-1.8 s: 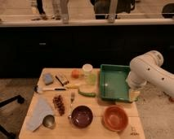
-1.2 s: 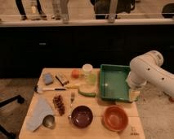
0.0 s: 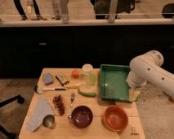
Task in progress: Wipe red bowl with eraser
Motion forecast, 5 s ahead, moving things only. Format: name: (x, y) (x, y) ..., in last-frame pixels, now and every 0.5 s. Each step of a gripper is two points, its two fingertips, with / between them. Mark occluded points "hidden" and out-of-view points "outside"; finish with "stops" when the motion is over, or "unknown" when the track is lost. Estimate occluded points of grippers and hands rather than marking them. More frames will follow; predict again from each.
robot's right gripper: (131, 101)/(126, 81) (131, 101)/(126, 81) (131, 101)/(126, 81) (131, 101)/(126, 81) (129, 101)/(124, 82) (119, 103)/(115, 83) (112, 103)/(107, 83) (106, 103)/(100, 83) (106, 104)/(101, 83) (95, 104)/(89, 85) (78, 105)/(76, 86)

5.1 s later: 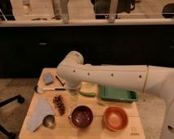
robot's right gripper: (75, 106)/(75, 86) (72, 106)/(75, 86) (71, 105)/(75, 86) (63, 98)/(71, 81) (55, 96)/(67, 81) (53, 95)/(67, 81) (53, 96)/(67, 83) (50, 92)/(65, 81) (48, 89)/(63, 79) (50, 88)/(64, 80) (52, 85)/(65, 77)

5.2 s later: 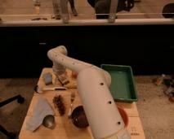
whiteboard eraser: (62, 79) (62, 79) (62, 79) (60, 81) (58, 78) (58, 75) (60, 79) (63, 84) (68, 88) (73, 91) (73, 91)
robot's right gripper: (54, 84)/(66, 76) (57, 84)/(69, 76) (57, 84)/(68, 78) (59, 83)/(62, 81) (59, 79)/(59, 78) (59, 76)/(60, 75) (60, 79)/(61, 78) (62, 85)/(63, 84) (70, 89)/(71, 89) (74, 92)/(75, 91) (74, 92)/(75, 91)

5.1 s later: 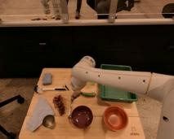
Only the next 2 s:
whiteboard eraser: (73, 91) (77, 92) (84, 93) (92, 98) (97, 103)
robot's right gripper: (74, 92)/(75, 91) (75, 92)/(76, 91) (85, 94)/(86, 94) (93, 99)/(94, 98) (98, 104)/(99, 104)

